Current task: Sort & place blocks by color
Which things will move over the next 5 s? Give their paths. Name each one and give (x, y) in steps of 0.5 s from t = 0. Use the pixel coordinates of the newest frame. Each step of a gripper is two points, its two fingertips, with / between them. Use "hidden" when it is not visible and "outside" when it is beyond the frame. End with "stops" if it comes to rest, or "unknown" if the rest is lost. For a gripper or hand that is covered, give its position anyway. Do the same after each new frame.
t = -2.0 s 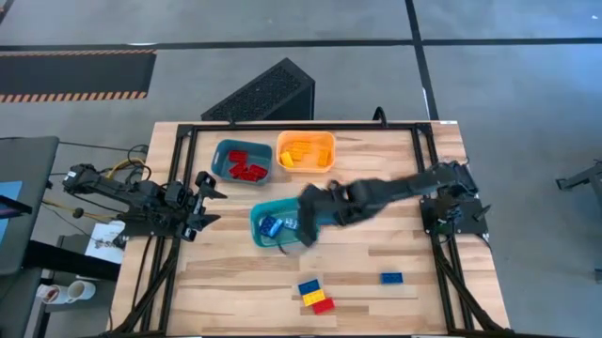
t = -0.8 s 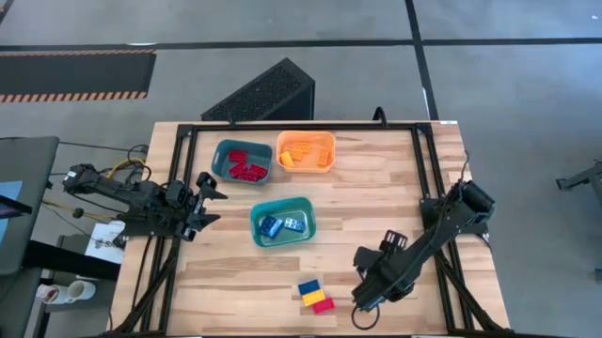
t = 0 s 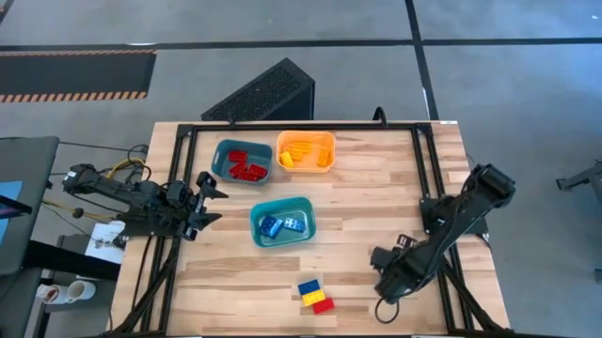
blue block: hidden hidden hidden hidden (294, 222) (294, 231) stops
robot's left gripper: (228, 197)/(222, 214) (228, 197)/(223, 214) (228, 197)/(223, 214) (229, 194)/(225, 211) (230, 193)/(226, 211) (235, 210)/(229, 228) (259, 249)/(250, 267) (284, 285)/(272, 300) (313, 294)/(304, 310) (316, 284)/(310, 300) (314, 285)/(308, 300)
robot's right gripper: (390, 273)/(395, 261) (393, 291)/(397, 272) (392, 280)/(393, 275) (338, 244)/(339, 238) (296, 217)/(299, 206) (299, 232)/(305, 216) (325, 234)/(330, 224) (347, 256)/(350, 250) stops

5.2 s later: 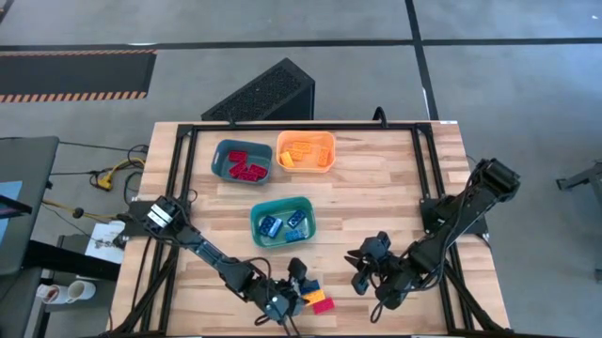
yellow block: (313, 297) (313, 297) (314, 297) (316, 297) (305, 298) (278, 293) (264, 283) (263, 283) (264, 286) (264, 293) (270, 276)
robot's left gripper: (315, 284)/(310, 299) (306, 284)/(298, 298) (311, 299)/(302, 311) (318, 291)/(309, 303) (311, 298)/(301, 310) (278, 283)/(268, 295) (261, 266)/(258, 283) (261, 272)/(261, 288) (261, 276)/(262, 292) (263, 274)/(263, 289) (272, 288)/(269, 295)

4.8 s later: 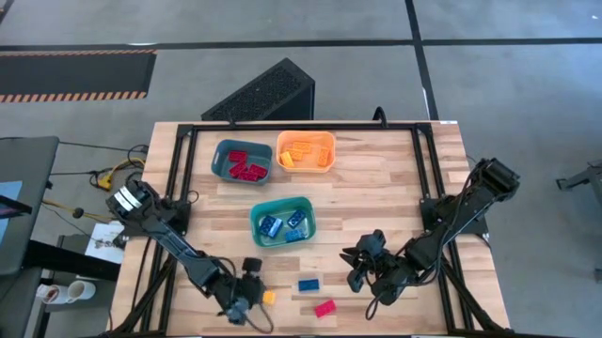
yellow block: (264, 297) (279, 246) (292, 146) (304, 156) (310, 161) stops
blue block: (309, 284) (309, 284) (309, 284) (309, 284) (309, 284) (309, 284) hidden hidden hidden hidden (317, 264)
robot's left gripper: (266, 291)/(264, 297) (281, 240)/(280, 250) (289, 147)/(290, 155) (289, 140)/(292, 153) (250, 185)/(243, 200) (216, 201)/(210, 212) (222, 201)/(217, 212) stops
robot's right gripper: (339, 255)/(342, 250) (338, 253)/(342, 248) (338, 251)/(342, 246) (337, 250)/(341, 245) (327, 270)/(329, 265) (300, 298)/(301, 292) (293, 294)/(294, 288) (314, 281)/(318, 276) (328, 308)/(330, 301) (327, 320)/(330, 300) (322, 317)/(322, 297)

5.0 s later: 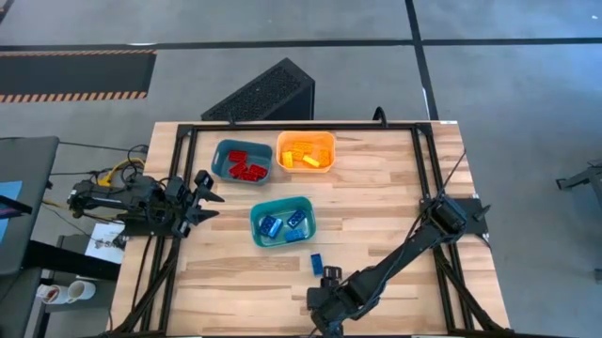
red block: hidden hidden hidden hidden hidden (271, 249) (250, 221) (236, 163) (239, 158) (241, 158) (249, 159)
robot's left gripper: (224, 201)/(219, 212) (226, 200)/(222, 211) (228, 203)/(224, 213) (228, 203)/(223, 213) (228, 203)/(223, 213) (228, 201)/(224, 211) (228, 204)/(222, 219) (230, 189)/(225, 210) (230, 181)/(229, 201) (230, 180)/(229, 201) (235, 194)/(229, 214)
robot's right gripper: (322, 317)/(322, 297) (310, 327)/(310, 311) (319, 323)/(320, 307) (325, 320)/(326, 300) (329, 315)/(329, 298) (297, 283)/(300, 275) (235, 228)/(239, 219) (233, 176)/(238, 169) (246, 159)/(253, 153) (249, 162)/(260, 152) (281, 184)/(290, 174)

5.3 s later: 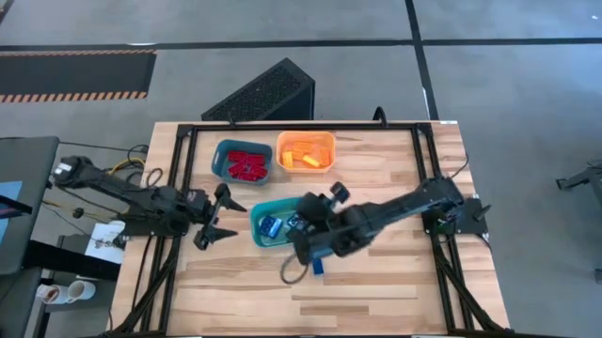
blue block: (294, 235) (294, 235) (294, 235) (294, 235) hidden hidden hidden hidden hidden (274, 237) (274, 237)
blue block: (317, 264) (317, 264) (317, 264) (317, 264) (317, 265) (315, 269) (317, 269) (306, 269) (281, 241) (257, 224) (259, 228)
turquoise plastic bin: (283, 222) (283, 222) (283, 222) (283, 222) (281, 225) (269, 237) (257, 234) stops
robot's left gripper: (246, 210)/(238, 231) (275, 231)/(268, 254) (291, 254)/(280, 276) (314, 265)/(303, 286) (325, 259)/(312, 275) (321, 259)/(308, 274) (317, 265)/(307, 277) (308, 272)/(305, 275) (280, 238)/(279, 242) (250, 221)/(251, 228) (240, 211)/(248, 226)
robot's right gripper: (300, 201)/(305, 195) (326, 218)/(331, 214) (282, 291)/(282, 285) (323, 249)/(324, 243) (335, 240)/(335, 235) (337, 245)/(337, 240) (336, 245)/(337, 239) (336, 243)/(337, 238) (335, 242)/(336, 237) (323, 238)/(324, 233) (322, 237)/(323, 232)

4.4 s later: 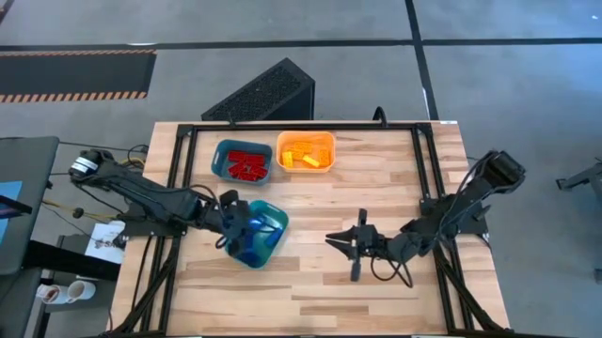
blue block: (257, 223) (259, 227) (260, 230) (262, 231) (280, 237) (293, 237) stops
turquoise plastic bin: (257, 234) (257, 234) (256, 234) (256, 233) (264, 234) (275, 232) stops
robot's left gripper: (252, 222)/(253, 228) (244, 216)/(250, 231) (231, 209)/(240, 222) (242, 220)/(243, 222) (266, 210)/(266, 210) (278, 212)/(278, 212) (284, 207)/(285, 212) (272, 201)/(271, 208) (222, 199)/(222, 199) (221, 202)/(221, 202) (227, 208)/(227, 208)
robot's right gripper: (326, 240)/(327, 235) (322, 237)/(323, 232) (322, 237)/(323, 232) (322, 237)/(323, 232) (322, 237)/(323, 232) (322, 236)/(323, 231) (322, 239)/(323, 234) (321, 235)/(322, 230) (361, 201)/(361, 201) (384, 187)/(384, 186) (376, 186)/(376, 186)

